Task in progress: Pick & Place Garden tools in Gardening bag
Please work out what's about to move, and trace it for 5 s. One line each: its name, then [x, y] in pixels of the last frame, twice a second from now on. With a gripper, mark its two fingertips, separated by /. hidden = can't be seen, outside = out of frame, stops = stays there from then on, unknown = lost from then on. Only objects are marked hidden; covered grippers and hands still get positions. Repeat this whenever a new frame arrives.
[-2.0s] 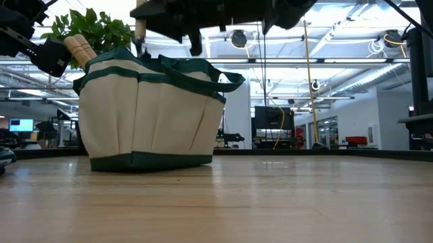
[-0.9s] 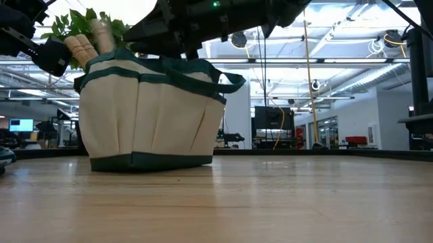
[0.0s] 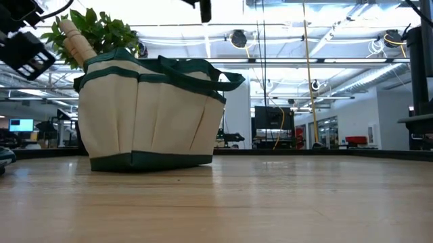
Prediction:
green pruning shears: [2, 158] [2, 158] [2, 158] [2, 158] [2, 158] [2, 158] [2, 158] [2, 158] [5, 160] [9, 162] [9, 163]
robot's left gripper: [20, 40]/outside outside outside/[5, 85] outside/[17, 96] outside outside/[2, 145] outside outside outside outside outside

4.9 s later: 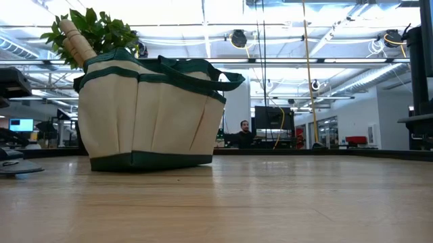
green pruning shears: [9, 163] [9, 163] [8, 163] [6, 161] [8, 159] [8, 159] [8, 159] [6, 159] [2, 157] hidden [1, 158]
robot's left gripper: outside outside outside outside/[7, 167] outside/[14, 164] outside/[5, 168] outside outside outside outside outside

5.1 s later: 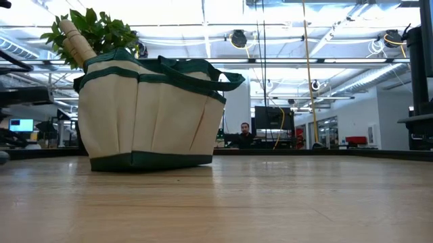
green pruning shears: [1, 158] [10, 155] [12, 155] [10, 156] [6, 156] [7, 114] [8, 63] hidden [156, 42] [157, 48] [161, 59]
robot's left gripper: outside outside/[14, 164] outside/[5, 165] outside/[1, 173] outside outside [5, 71]/[11, 69] outside outside [163, 32]/[166, 30] [168, 48]/[171, 46]

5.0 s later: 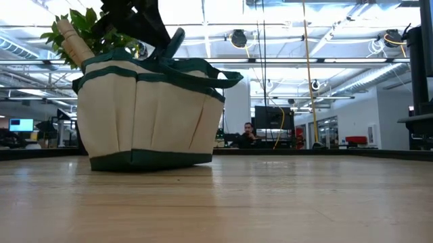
robot's left gripper: [167, 49]/[171, 47] [160, 66]/[170, 60] [157, 32]/[167, 21] outside [122, 34]/[129, 16] [115, 43]/[119, 28] [99, 46]/[98, 32] [93, 59]/[90, 45] [88, 45]/[76, 30] [84, 70]/[73, 58] [83, 73]/[72, 62]
robot's right gripper: outside outside outside outside [300, 2]/[298, 13] outside/[323, 9] [333, 6]/[329, 17] [333, 7]/[329, 19] outside/[333, 9] [339, 12]/[333, 24] [346, 44]/[340, 55]

